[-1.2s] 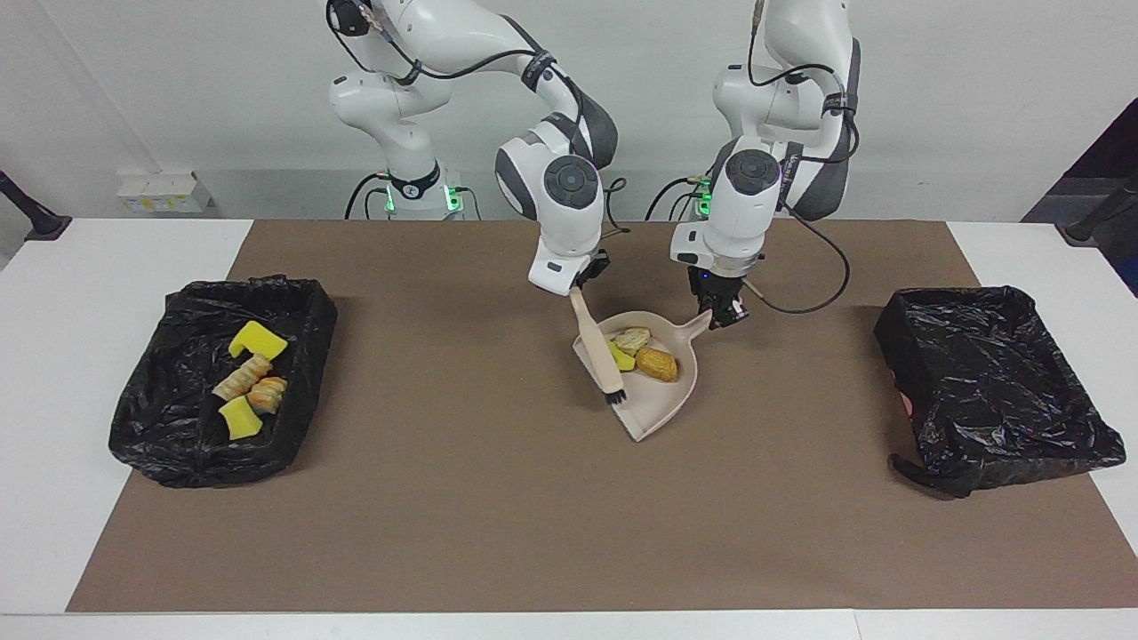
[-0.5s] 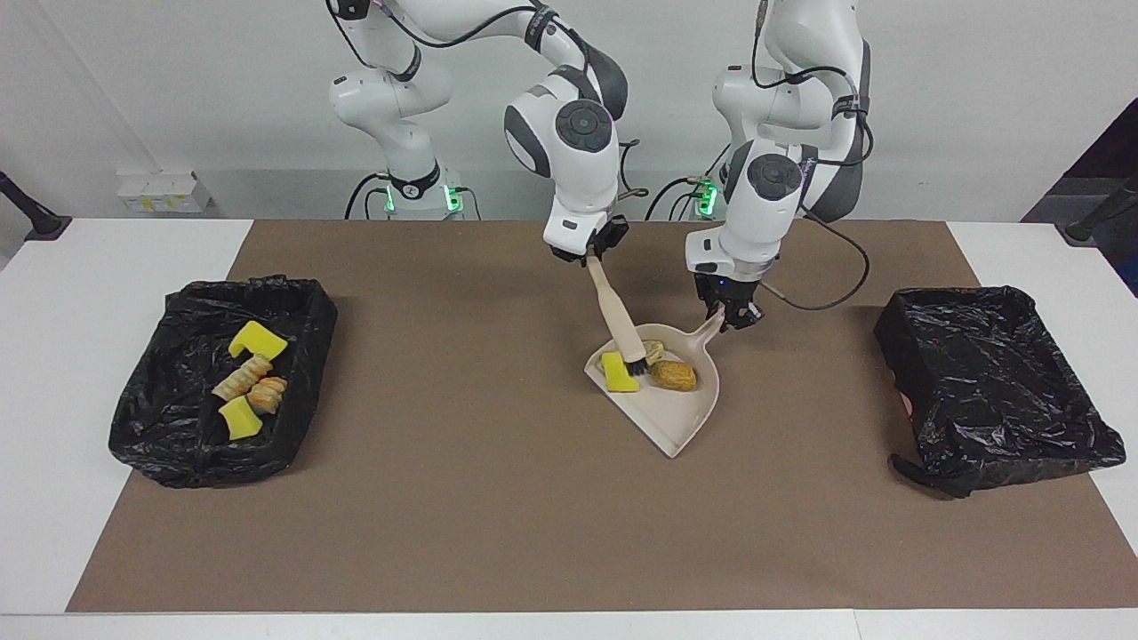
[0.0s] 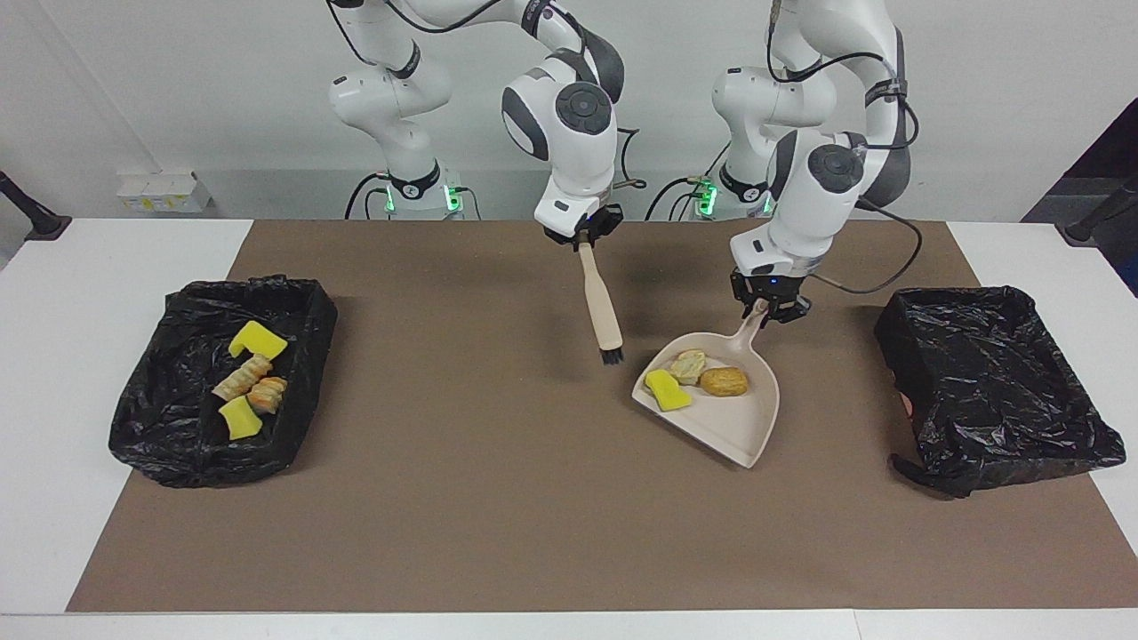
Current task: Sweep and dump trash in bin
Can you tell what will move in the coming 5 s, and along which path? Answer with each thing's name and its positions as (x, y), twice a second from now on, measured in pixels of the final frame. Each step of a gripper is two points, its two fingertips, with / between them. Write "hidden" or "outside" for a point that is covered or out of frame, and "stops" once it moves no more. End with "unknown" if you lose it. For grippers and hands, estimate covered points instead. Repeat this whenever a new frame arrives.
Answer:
beige dustpan: (711, 389) (835, 382) (951, 350) (1022, 324) (1063, 329) (1093, 335) (1130, 325) (1086, 348) (1002, 389) (834, 421) (670, 418)
beige hand brush: (599, 300) (604, 268) (626, 260) (624, 263) stops
yellow sponge piece: (667, 389) (785, 403) (903, 371) (963, 347) (983, 366) (991, 372) (1005, 373) (1000, 367) hidden (999, 366) (999, 366)
brown bread roll: (722, 380) (832, 375) (948, 346) (1018, 321) (1040, 343) (1022, 418) (1009, 432) (1006, 432) hidden (1006, 432) (1006, 432)
pale pastry piece: (686, 366) (791, 370) (904, 339) (965, 315) (992, 332) (1022, 354) (1045, 376) hidden hidden (1038, 379) (1038, 379)
robot's left gripper: (746, 319)/(760, 327) (828, 300)/(846, 304) (945, 268)/(964, 272) (1072, 231)/(1095, 236) outside outside outside outside (982, 292)/(1007, 293) (792, 328)/(813, 328) (656, 331)/(674, 333)
robot's right gripper: (576, 249)/(589, 246) (590, 223)/(602, 223) (611, 219)/(623, 219) (611, 227)/(623, 226) (608, 230)/(620, 230) (609, 231)/(621, 231) (610, 233)/(625, 232) (605, 239)/(637, 238) (567, 234)/(613, 238) (474, 235)/(524, 241) (386, 235)/(443, 237)

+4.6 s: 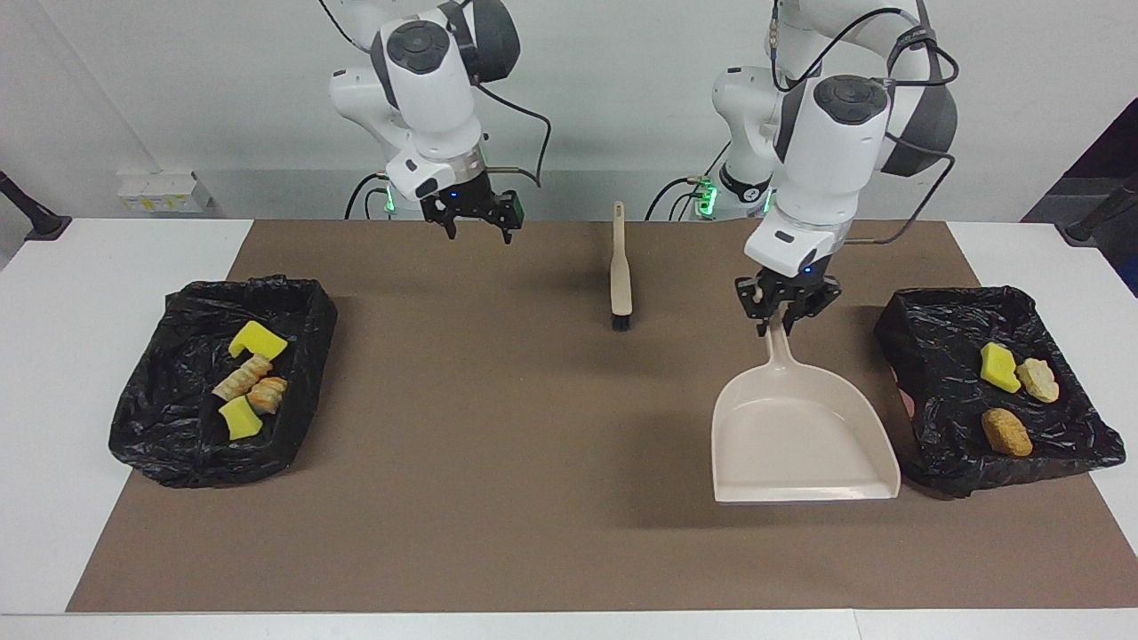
beige dustpan: (802, 427) (642, 416) (618, 434) (607, 427) stops
robot's left gripper: (764, 333)/(784, 332) (638, 332)/(656, 334) (612, 352)/(629, 354) (600, 350)/(617, 352) (592, 350)/(621, 351) (630, 341)/(682, 339) (730, 298)/(787, 299) (827, 285)/(883, 286) (899, 274)/(958, 276) (922, 239)/(987, 242) (915, 223)/(978, 224)
robot's right gripper: (456, 236)/(507, 241) (379, 234)/(438, 236) (353, 222)/(416, 227) (315, 225)/(377, 233) (293, 229)/(358, 234) (289, 229)/(353, 235) (288, 220)/(352, 226) stops

